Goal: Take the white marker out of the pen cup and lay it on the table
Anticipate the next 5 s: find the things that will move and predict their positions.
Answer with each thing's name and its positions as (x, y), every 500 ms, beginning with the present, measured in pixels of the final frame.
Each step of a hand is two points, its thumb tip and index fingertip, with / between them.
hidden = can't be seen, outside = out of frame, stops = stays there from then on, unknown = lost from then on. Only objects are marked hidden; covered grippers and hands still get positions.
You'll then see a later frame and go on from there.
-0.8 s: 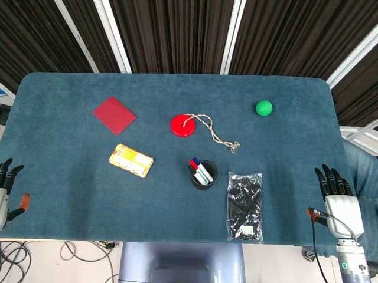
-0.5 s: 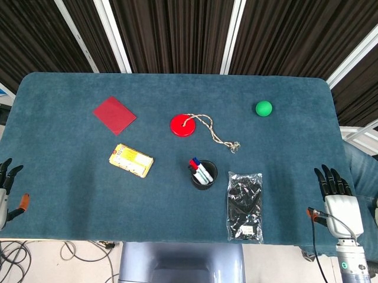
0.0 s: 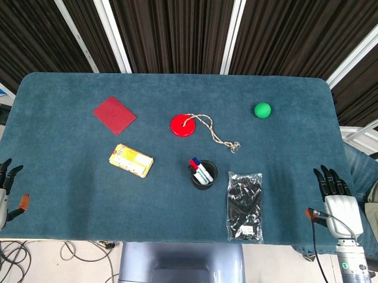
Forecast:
white marker with blue cap: (203, 169) (203, 169) (203, 169) (203, 169) (203, 169) (203, 169) (203, 169) (203, 169) (203, 168) (206, 164) (224, 150)
green ball: (262, 110) (260, 114) (257, 118) stops
right robot hand: (306, 210)/(314, 169) (292, 209)/(298, 165) (262, 186)/(261, 148) (231, 175)/(225, 148) (214, 170)/(209, 151) (203, 165)/(198, 154) (198, 164)/(194, 157) (197, 163)/(194, 158) (197, 162)/(195, 156) (202, 156)/(200, 150) (223, 141)/(221, 134)

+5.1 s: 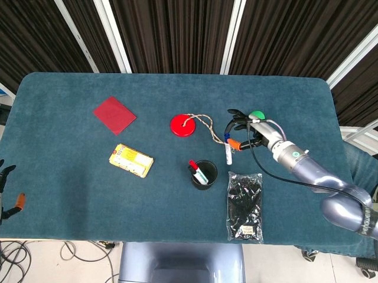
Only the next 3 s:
white marker with blue cap: (228, 149) (245, 155) (248, 160) (250, 156) (235, 153) (230, 156) (230, 156)
right robot hand: (228, 140)/(226, 133) (245, 146)/(242, 139) (247, 151)/(246, 145) (252, 149)/(252, 139) (247, 157)/(253, 127) (263, 145)/(270, 104) (297, 172)/(304, 127)

